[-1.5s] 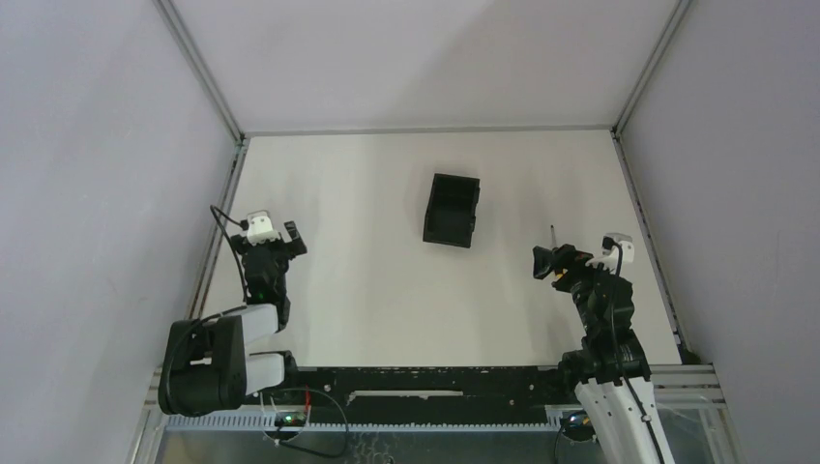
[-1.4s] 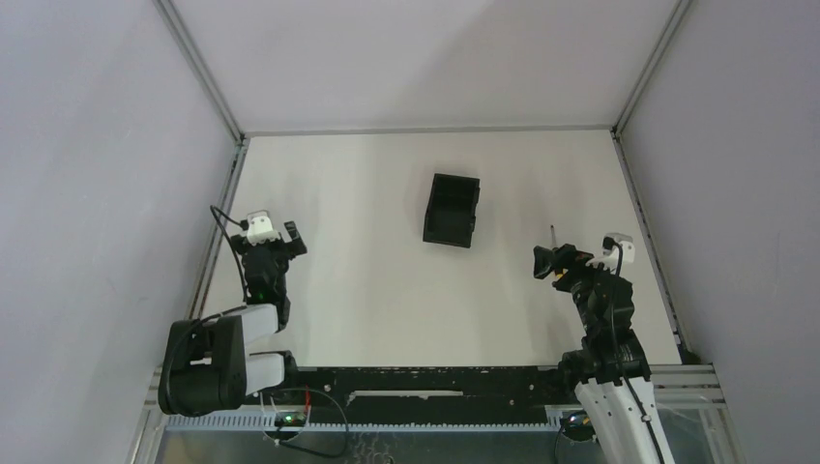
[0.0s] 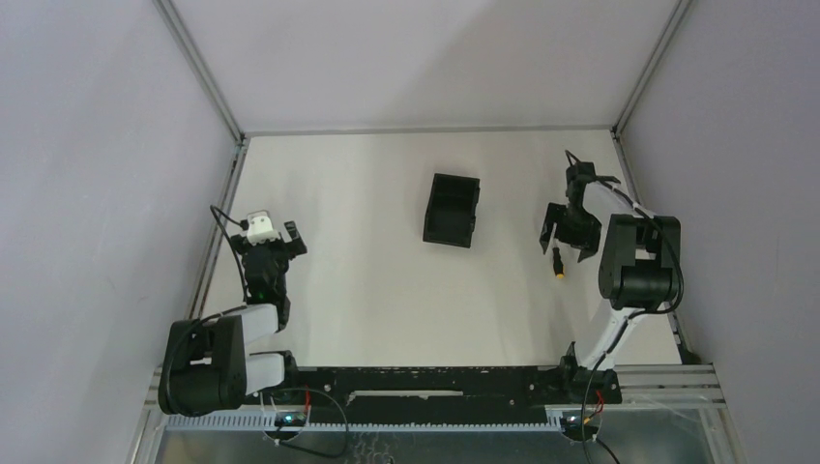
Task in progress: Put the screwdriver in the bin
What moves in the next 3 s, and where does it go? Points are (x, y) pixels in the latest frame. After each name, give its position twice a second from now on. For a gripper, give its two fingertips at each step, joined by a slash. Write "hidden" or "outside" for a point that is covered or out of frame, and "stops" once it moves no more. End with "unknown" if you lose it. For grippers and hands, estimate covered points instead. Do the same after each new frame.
black and yellow screwdriver: (556, 253) (559, 247) (569, 183) (468, 186) (448, 204) (452, 218) (452, 218)
right gripper: (543, 253)/(579, 260) (553, 253)/(563, 255) (561, 187)/(571, 189) (462, 187)/(473, 187) (443, 207)/(453, 206) (452, 216)/(476, 215) (486, 211)/(509, 213)

